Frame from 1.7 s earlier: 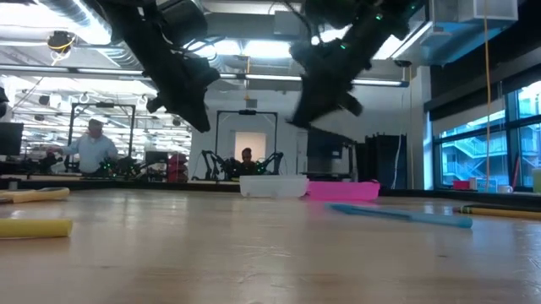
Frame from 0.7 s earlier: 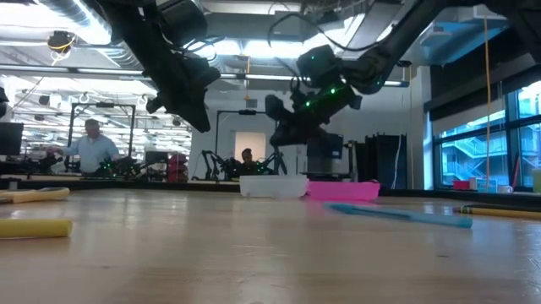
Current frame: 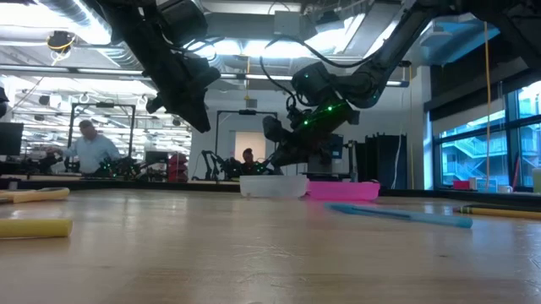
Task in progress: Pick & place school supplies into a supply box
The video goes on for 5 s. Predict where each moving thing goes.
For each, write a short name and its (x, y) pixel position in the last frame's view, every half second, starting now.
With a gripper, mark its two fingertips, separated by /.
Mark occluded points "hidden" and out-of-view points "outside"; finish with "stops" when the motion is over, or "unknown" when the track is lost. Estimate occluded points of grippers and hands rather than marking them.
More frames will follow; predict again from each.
dark pen: (505, 208) (505, 208) (505, 208) (505, 208) (505, 208) (505, 208) (505, 208) (505, 208) (505, 208) (504, 204) (448, 148)
robot's right gripper: (273, 163)/(277, 164) (272, 162)/(278, 165) (268, 143)/(273, 147) (388, 132)/(392, 136) (486, 112)/(488, 114) outside outside outside outside outside outside

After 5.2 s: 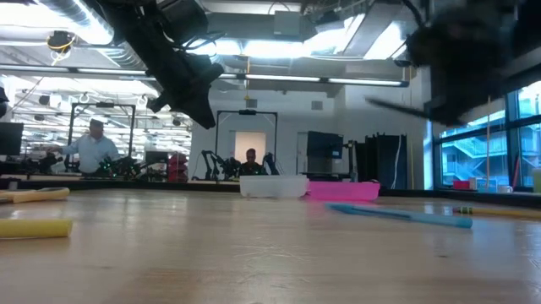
dark pen: (411, 111) (318, 47) (284, 112) hidden hidden hidden hidden hidden hidden hidden hidden
robot's right gripper: (447, 125)/(449, 127) (312, 57)/(314, 60) (284, 130)/(286, 132) (285, 178)/(288, 179) (291, 190)/(294, 191) (289, 188)/(296, 190) (287, 165)/(294, 168) (350, 97)/(355, 100) (451, 141)/(453, 142) (467, 190)/(468, 189) (461, 190)/(462, 189)

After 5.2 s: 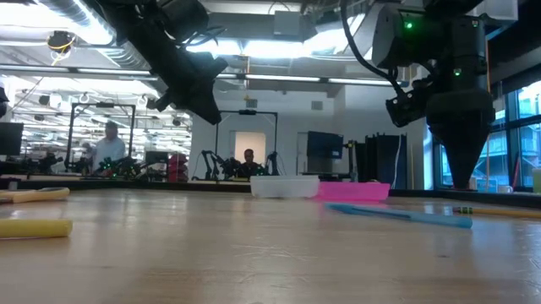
robot's right gripper: (461, 190)/(462, 189) (462, 202)/(461, 200) (465, 218)/(464, 214) (466, 219)/(462, 216) (465, 219)/(463, 216) (461, 219)/(460, 217) (460, 219)/(459, 218) (457, 218)/(457, 218) (453, 218)/(453, 217) (452, 218)/(452, 217) (447, 218)/(447, 216)

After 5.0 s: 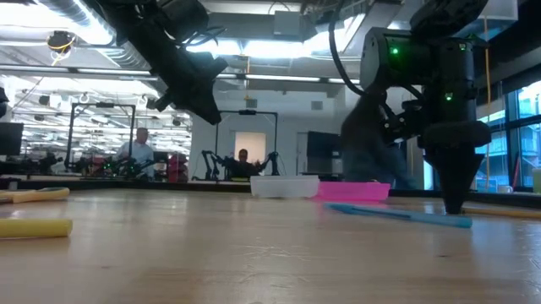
yellow pencil: (499, 213) (499, 213) (494, 206) (472, 186) (357, 134) (293, 129) (293, 153) (295, 171) hidden hidden hidden
robot's right gripper: (447, 218)/(447, 216) (446, 218)/(446, 216) (447, 216)/(447, 215) (414, 178)/(414, 178) (305, 98)/(305, 99) (281, 88)/(282, 89) (278, 140)/(279, 141) (280, 155)/(281, 156) (280, 156)/(284, 158) (306, 134)/(309, 137) (332, 135)/(335, 138)

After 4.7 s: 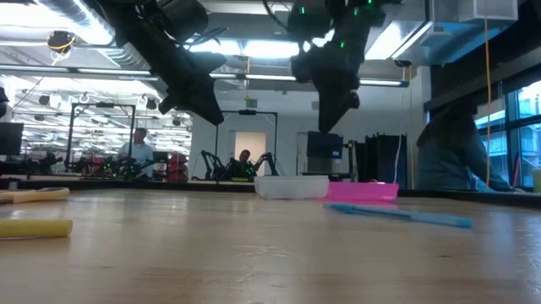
light blue pen: (399, 215) (399, 215) (399, 215) (399, 215) (399, 215) (399, 215) (399, 215) (402, 214) (419, 208) (388, 166) (301, 119)
robot's right gripper: (322, 131)/(324, 134) (339, 145)/(341, 147) (356, 178)/(358, 179) (332, 174)/(339, 180) (332, 175)/(338, 180) (333, 183)/(340, 187) (343, 213)/(348, 213) (347, 214)/(350, 213) (352, 214)/(353, 214) (348, 175)/(348, 175) (268, 100)/(270, 102)

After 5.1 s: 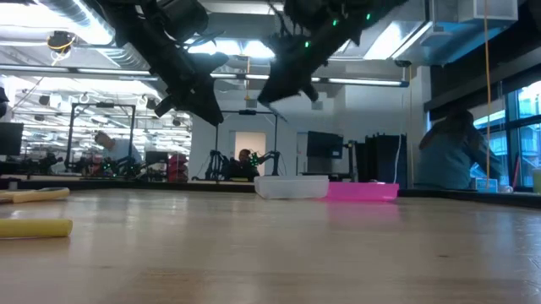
light blue pen: (273, 111) (284, 158) hidden hidden hidden hidden hidden hidden hidden hidden hidden
robot's left gripper: (218, 125)/(221, 122) (218, 124)/(222, 122) (218, 124)/(222, 122) (218, 124)/(222, 122) (221, 122)/(224, 119) (229, 115)/(234, 110) (248, 90)/(255, 77) (209, 137)/(202, 124) (81, 150)/(55, 114) (43, 159)/(14, 125) (58, 159)/(9, 102)
robot's right gripper: (260, 100)/(262, 102) (271, 145)/(274, 146) (276, 172)/(279, 174) (277, 175)/(283, 177) (277, 147)/(284, 150) (324, 115)/(328, 121) (364, 118)/(368, 127) (358, 111)/(362, 120) stops

